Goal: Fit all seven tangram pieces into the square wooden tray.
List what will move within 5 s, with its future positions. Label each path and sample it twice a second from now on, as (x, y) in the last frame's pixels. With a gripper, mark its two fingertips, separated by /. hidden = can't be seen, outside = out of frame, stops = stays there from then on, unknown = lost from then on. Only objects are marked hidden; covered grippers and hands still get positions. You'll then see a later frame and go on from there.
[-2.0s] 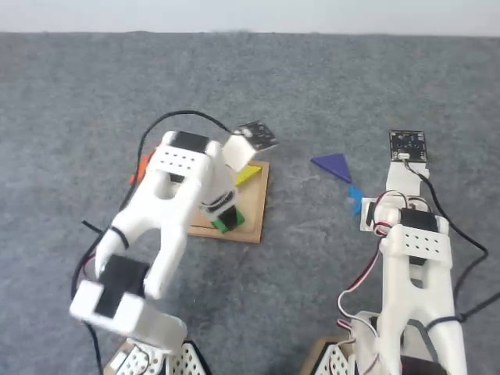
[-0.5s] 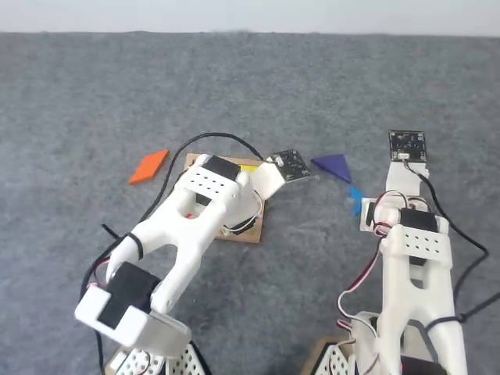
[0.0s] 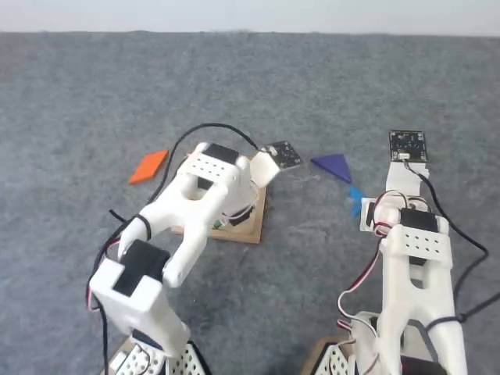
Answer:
green square piece: (222, 215) (219, 213) (218, 213) (218, 213) (216, 213) (216, 213) (216, 213) (216, 213) (217, 213) (229, 219) (235, 221)
square wooden tray: (222, 197) (222, 197) (222, 197) (221, 198) (219, 198) (219, 198) (219, 198) (219, 198) (220, 199) (229, 205) (235, 206)
large red triangle: hidden (199, 192) (199, 192) hidden hidden (196, 193) (196, 193) (196, 193) (197, 194) (205, 203) (210, 205)
large yellow triangle: hidden hidden hidden (226, 173) (223, 174) (223, 174) (223, 174) (223, 174) (223, 175) (227, 181) (232, 183)
small tan triangle: hidden hidden hidden (197, 220) (195, 220) (195, 220) (195, 220) (195, 220) (196, 222) (210, 231) (216, 234)
left gripper: (216, 208)/(230, 221) (213, 205)/(230, 216) (211, 200)/(229, 210) (205, 194)/(223, 204) (196, 196)/(214, 205) (144, 213)/(162, 217) (122, 221)/(140, 226) stops
right gripper: (383, 221)/(394, 221) (383, 221)/(394, 221) (383, 221)/(394, 221) (383, 221)/(394, 221) (383, 221)/(394, 221) (323, 213)/(334, 212) (279, 198)/(290, 197) (260, 188)/(270, 187) (259, 185)/(269, 182) (266, 182)/(276, 179) (274, 177)/(284, 174)

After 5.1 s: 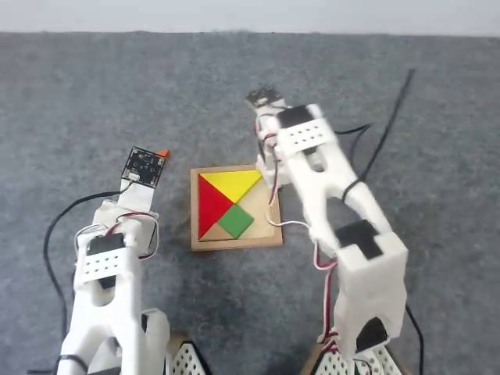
right gripper: (276, 176)/(286, 173) (332, 186)/(344, 182) (352, 193)/(366, 187) (348, 197)/(363, 191) (348, 195)/(363, 188) (360, 195)/(374, 188) (355, 198)/(369, 191) (343, 193)/(358, 186) (336, 184)/(351, 175) (329, 174)/(344, 165) (327, 170)/(343, 160)

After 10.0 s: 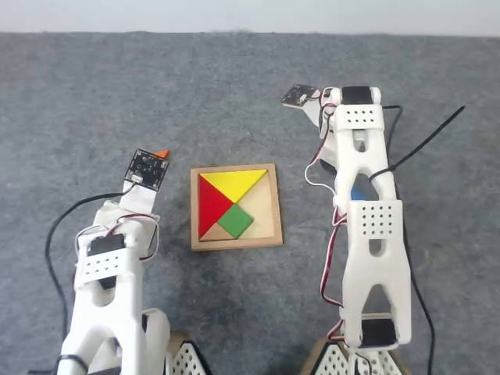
purple triangle: hidden hidden hidden (354, 152) (341, 163) (323, 177) (280, 209) (263, 218) (260, 220) (260, 226) (261, 226)
right gripper: (330, 173)/(343, 157) (330, 170)/(344, 157) (334, 165)/(349, 152) (346, 154)/(362, 143) (333, 162)/(350, 154) (313, 174)/(333, 169) (270, 203)/(289, 203) (254, 211)/(272, 213) (251, 214)/(269, 216) (249, 214)/(270, 217) (275, 200)/(296, 201)

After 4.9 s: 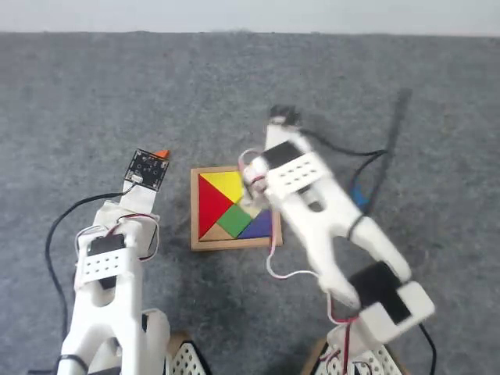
small blue triangle: (354, 198) (354, 198) hidden hidden (357, 202) (357, 202) (357, 202) (356, 203) (356, 205) (360, 206) (361, 206)
right gripper: (261, 203)/(282, 205) (331, 188)/(352, 184) (349, 207)/(368, 203) (350, 204)/(368, 201) (351, 198)/(369, 197) (351, 197)/(369, 196) (350, 198)/(368, 197) (349, 199)/(367, 196) (349, 199)/(367, 196) (364, 197)/(380, 190) (384, 211)/(391, 195)

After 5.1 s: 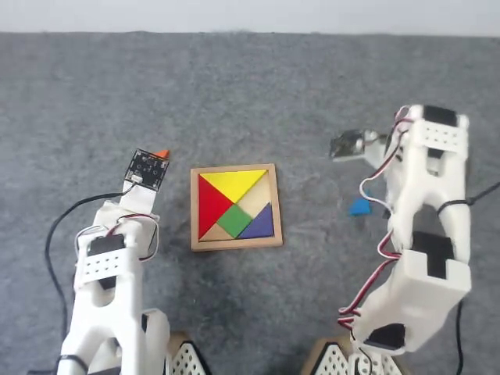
small blue triangle: (361, 206) (359, 205) (357, 204) (357, 202) (357, 201) (357, 202) (358, 202) (357, 200) (355, 197) hidden hidden
right gripper: (387, 215)/(393, 196) (376, 212)/(381, 193) (365, 208)/(369, 190) (361, 208)/(362, 190) (365, 212)/(362, 193) (364, 216)/(360, 195) (365, 215)/(360, 195) (364, 209)/(361, 192) (361, 204)/(361, 188) (357, 200)/(360, 185) (352, 197)/(359, 182)

